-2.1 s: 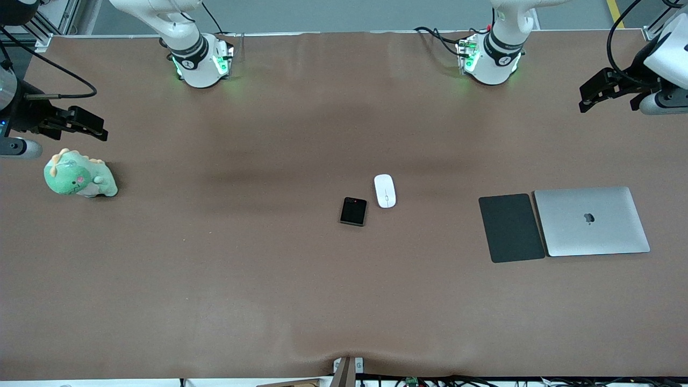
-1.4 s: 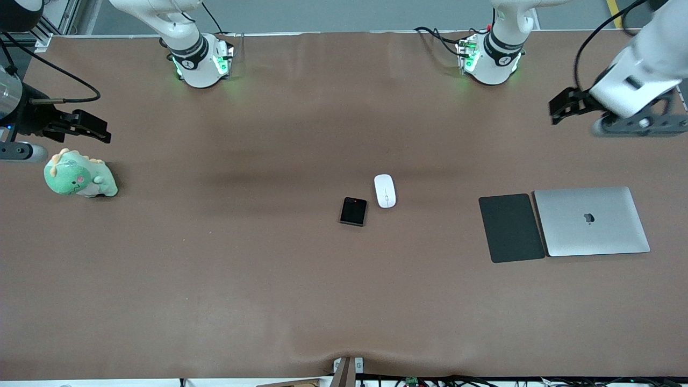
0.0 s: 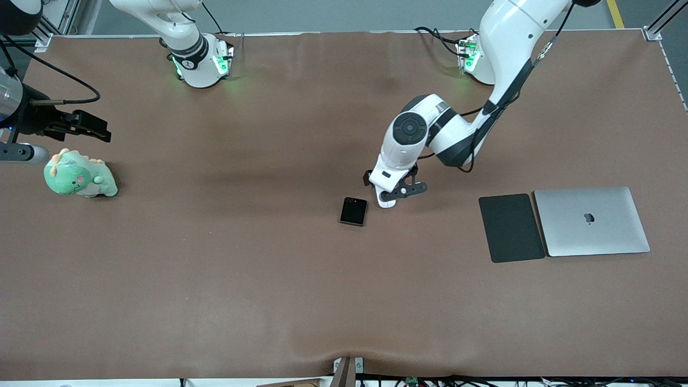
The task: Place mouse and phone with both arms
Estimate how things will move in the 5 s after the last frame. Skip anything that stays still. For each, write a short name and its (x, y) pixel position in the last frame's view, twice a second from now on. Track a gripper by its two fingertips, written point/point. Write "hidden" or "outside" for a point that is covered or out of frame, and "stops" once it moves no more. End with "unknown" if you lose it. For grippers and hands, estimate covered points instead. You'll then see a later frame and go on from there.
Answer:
white computer mouse: (385, 190) hidden hidden hidden hidden hidden hidden hidden hidden (535, 229) (528, 228)
robot's left gripper: (373, 184)/(400, 178) (365, 198)/(391, 192) (367, 198)/(392, 192) (370, 198)/(395, 192) (374, 195)/(397, 190) (375, 195)/(396, 190) (379, 198)/(396, 194) (412, 213)/(431, 208) (479, 229)/(499, 225) (529, 234)/(549, 232) (518, 231)/(536, 229)
robot's right gripper: (67, 137)/(109, 138) (70, 138)/(111, 139) (78, 143)/(119, 144) (98, 147)/(138, 148) (154, 164)/(191, 168) (236, 185)/(270, 191) (250, 193)/(283, 198) (268, 197)/(300, 201) (307, 200)/(336, 204) (330, 205)/(358, 208) (337, 208)/(365, 211)

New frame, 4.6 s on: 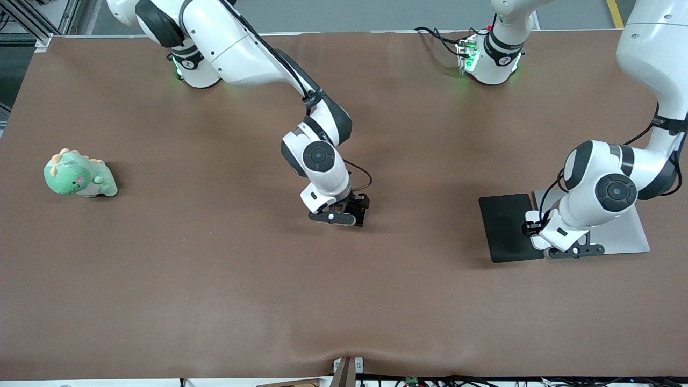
white computer mouse: (535, 229) (525, 228) (519, 229) (513, 230) stops
small black phone: (354, 211) (354, 211) (354, 211) (354, 211) (348, 214) (290, 211) (242, 208) (199, 204) (155, 200) (138, 197) (136, 196)
robot's left gripper: (529, 234)/(548, 232) (517, 231)/(536, 230) (510, 233)/(528, 231) (506, 233)/(523, 231) (504, 235)/(522, 234) (501, 235)/(526, 234) (510, 243)/(539, 240) (533, 228)/(569, 224) (565, 187)/(608, 181) (577, 154)/(625, 151) (573, 131)/(621, 127)
robot's right gripper: (332, 206)/(360, 209) (338, 209)/(365, 212) (339, 215)/(366, 219) (339, 217)/(364, 220) (333, 219)/(356, 222) (275, 216)/(299, 223) (200, 206)/(225, 211) (139, 207)/(164, 207) (133, 207)/(156, 206) (126, 203)/(147, 204) (122, 202)/(144, 203)

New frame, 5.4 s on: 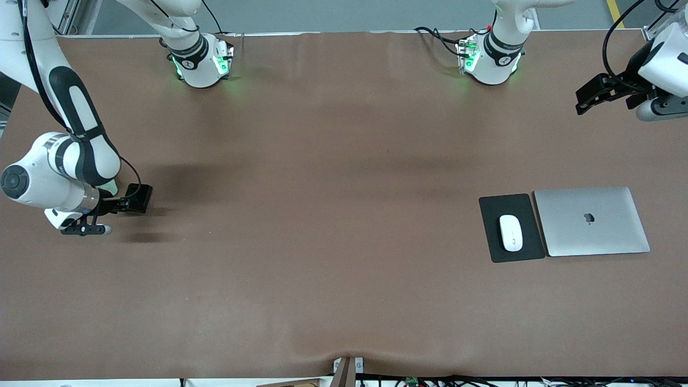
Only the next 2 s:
robot's right gripper: (116, 210)/(142, 210) (108, 206)/(138, 205) (96, 191)/(131, 191) (60, 157)/(100, 157) (60, 135)/(103, 136)

